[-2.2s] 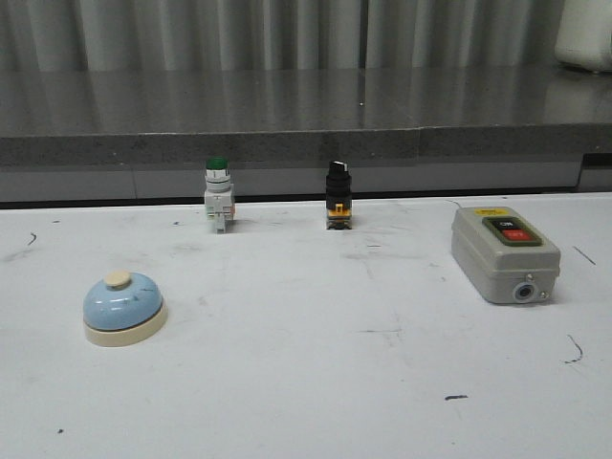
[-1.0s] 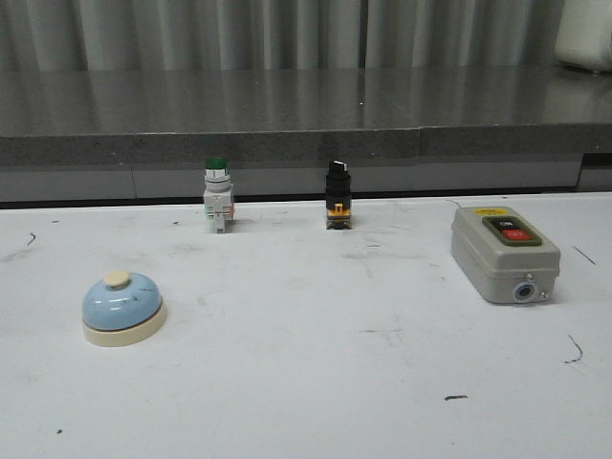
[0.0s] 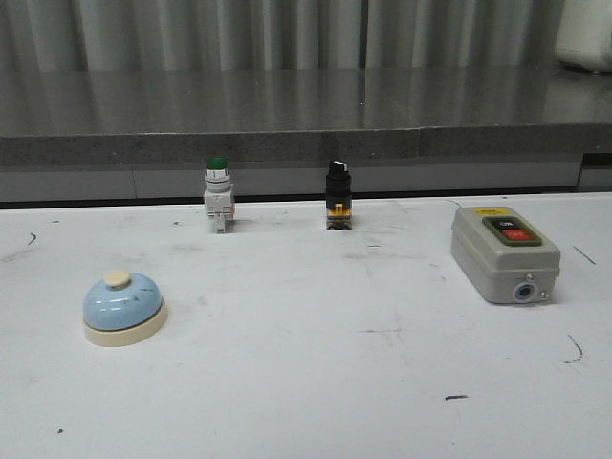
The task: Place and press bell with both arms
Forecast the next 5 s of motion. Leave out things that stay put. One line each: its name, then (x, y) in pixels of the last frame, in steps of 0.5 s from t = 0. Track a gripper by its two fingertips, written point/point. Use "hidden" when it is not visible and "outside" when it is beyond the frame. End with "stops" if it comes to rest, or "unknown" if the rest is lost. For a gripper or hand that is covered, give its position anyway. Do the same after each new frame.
blue bell with cream base: (124, 309) (124, 309) (124, 309) (126, 307) (130, 303) (215, 287) (289, 274) stops
robot's left gripper: outside outside (21, 192)/(96, 197) (88, 297)/(150, 312) (111, 309)/(154, 321) (213, 239)/(252, 250) (273, 269)/(315, 286) (257, 228)/(297, 243) (43, 155)/(43, 155) outside outside

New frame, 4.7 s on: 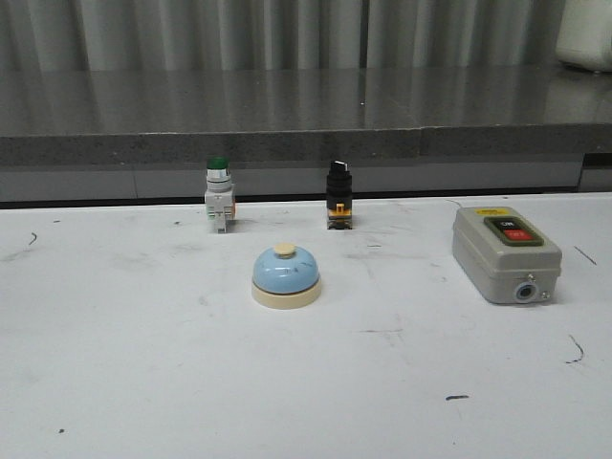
robot's right gripper: outside (513, 106)/(513, 106) (274, 189)/(274, 189) (272, 229)/(272, 229) (274, 120)/(274, 120) outside outside outside stops

